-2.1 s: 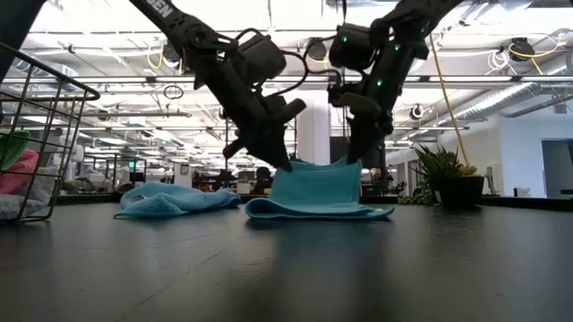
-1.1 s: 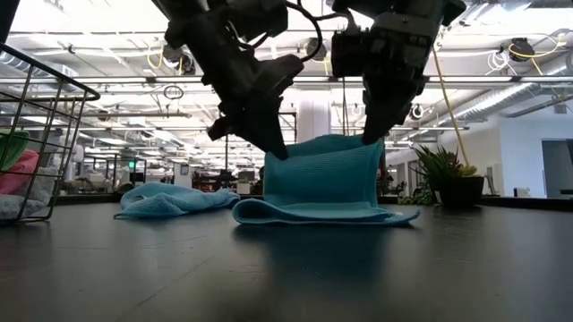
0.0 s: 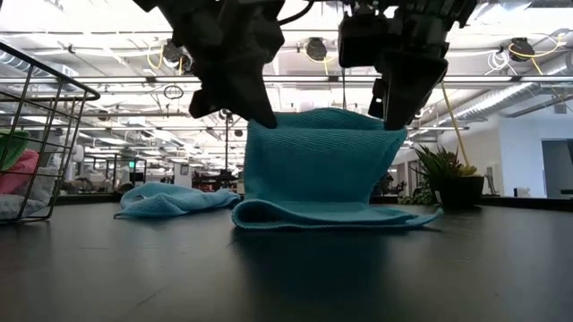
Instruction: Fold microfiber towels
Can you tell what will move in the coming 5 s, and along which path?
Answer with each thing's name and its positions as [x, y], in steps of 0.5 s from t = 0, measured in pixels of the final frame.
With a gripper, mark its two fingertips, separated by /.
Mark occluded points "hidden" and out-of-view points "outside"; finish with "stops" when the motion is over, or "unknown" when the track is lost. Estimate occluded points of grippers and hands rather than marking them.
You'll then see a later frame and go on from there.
teal microfiber towel: [324, 174] [329, 178] [354, 200] [365, 200] [375, 196] [396, 197] [416, 207] [416, 207] [416, 207] [416, 207] [423, 209]
robot's left gripper: [270, 129]/[270, 129] [267, 141]/[268, 140] [256, 132]/[259, 129] [237, 170]/[245, 167] [250, 174]/[254, 173] [250, 175]/[253, 174] [251, 176]/[255, 174] [275, 171]/[275, 170] [295, 153]/[295, 153] [299, 155]/[300, 154] [299, 156]/[300, 155]
robot's right gripper: [393, 137]/[393, 137] [409, 151]/[409, 151] [436, 164]/[436, 164] [439, 162]/[439, 162] [446, 150]/[446, 150] [540, 72]/[510, 98] [487, 79]/[460, 101] [393, 145]/[393, 145] [461, 173]/[461, 173] [455, 175]/[455, 175] [451, 223]/[451, 223]

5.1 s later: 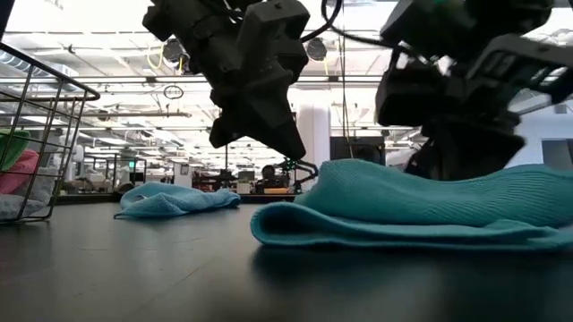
teal microfiber towel: [424, 209] [340, 200] [367, 199] [366, 198] [366, 196] [365, 195] [346, 207] stops
robot's left gripper: [298, 155]/[299, 155] [300, 158]/[301, 157] [316, 148]/[316, 148] [327, 165]/[327, 165] [328, 178]/[328, 178] [347, 173]/[347, 173] [296, 178]/[296, 178] [272, 160]/[272, 160] [270, 185]/[282, 176] [273, 202]/[291, 191] [281, 202]/[300, 191]
robot's right gripper: [445, 229]/[445, 229] [381, 222]/[381, 222] [383, 187]/[383, 187] [384, 129]/[384, 129] [390, 116]/[390, 116] [392, 119]/[392, 119] [398, 127]/[398, 127] [400, 128]/[400, 128] stops

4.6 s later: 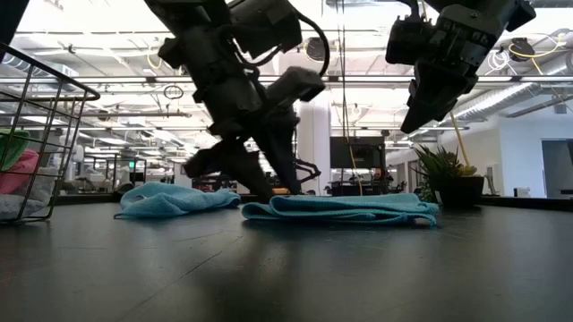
teal microfiber towel: [342, 209] [342, 208] [342, 208] [341, 207] [330, 204] [295, 205] stops
robot's left gripper: [274, 205]/[292, 193] [288, 198]/[306, 186] [282, 201]/[291, 196] [298, 192]/[298, 191] [285, 171]/[285, 171] [246, 193]/[248, 192] [237, 197]/[250, 193] [245, 160]/[255, 155] [237, 79]/[243, 74] [225, 92]/[230, 88] [223, 96]/[228, 93]
robot's right gripper: [403, 131]/[403, 131] [403, 130]/[403, 130] [404, 131]/[404, 131] [406, 133]/[406, 133] [409, 135]/[409, 135] [412, 136]/[412, 136] [414, 135]/[414, 135] [379, 111]/[379, 111] [340, 52]/[340, 52] [323, 116]/[323, 116] [325, 176]/[325, 176]

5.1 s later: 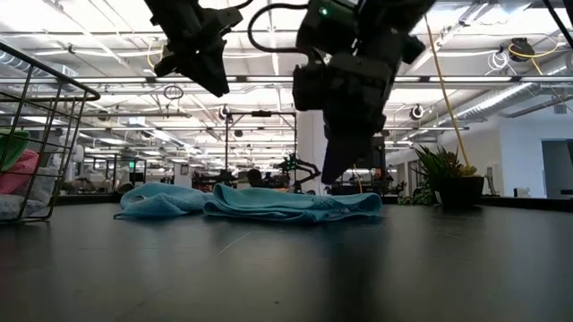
teal microfiber towel: [292, 206] [320, 208] [379, 209] [406, 209] [406, 209] [355, 208] stops
robot's left gripper: [223, 96]/[228, 93] [223, 96]/[228, 93] [227, 102]/[233, 99] [260, 127]/[266, 123] [264, 123]/[270, 118] [259, 126]/[265, 121] [235, 126]/[243, 120] [259, 109]/[266, 101] [283, 189]/[309, 158] [322, 154]/[346, 120] [370, 90]/[384, 47]
robot's right gripper: [325, 184]/[325, 184] [365, 231]/[365, 231] [420, 190]/[420, 190] [403, 126]/[403, 126] [405, 206]/[405, 206] [353, 209]/[353, 209] [354, 128]/[354, 128] [363, 107]/[363, 107] [371, 113]/[371, 113] [379, 118]/[379, 118] [378, 117]/[378, 117]

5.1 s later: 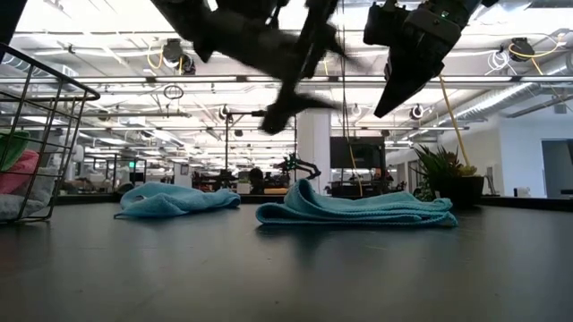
teal microfiber towel: [355, 208] [355, 208] [355, 208] [374, 207] [397, 207] [410, 207] stops
robot's left gripper: [354, 109]/[371, 72] [261, 180]/[280, 167] [260, 204]/[293, 186] [294, 216]/[329, 189] [301, 211]/[335, 177] [317, 200]/[350, 162] [311, 205]/[345, 172] [310, 205]/[344, 169] [301, 211]/[336, 178] stops
robot's right gripper: [376, 117]/[376, 117] [376, 117]/[376, 117] [377, 116]/[377, 116] [378, 116]/[378, 116] [405, 142]/[405, 142] [391, 151]/[391, 151] [385, 173]/[385, 173] [364, 197]/[364, 197] [340, 189]/[340, 189] [343, 190]/[343, 190] [352, 173]/[352, 173]

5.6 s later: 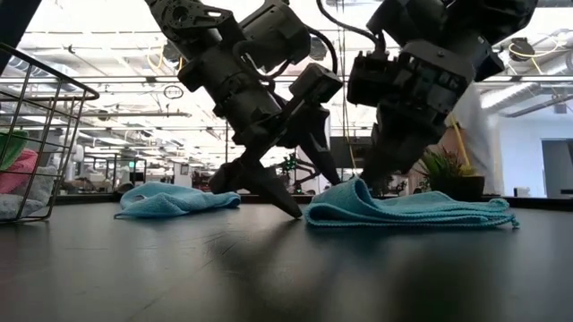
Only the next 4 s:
robot's left gripper: [299, 213]/[334, 182] [301, 212]/[336, 181] [305, 210]/[341, 176] [305, 211]/[340, 178] [305, 210]/[341, 179] [309, 209]/[345, 176] [319, 200]/[355, 165] [311, 207]/[347, 175] [310, 208]/[347, 175]
robot's right gripper: [362, 184]/[362, 184] [386, 200]/[386, 200] [363, 183]/[363, 183] [354, 206]/[354, 206] [340, 198]/[340, 198] [338, 199]/[338, 199] [350, 179]/[350, 179] [422, 192]/[422, 192] [439, 212]/[439, 212]

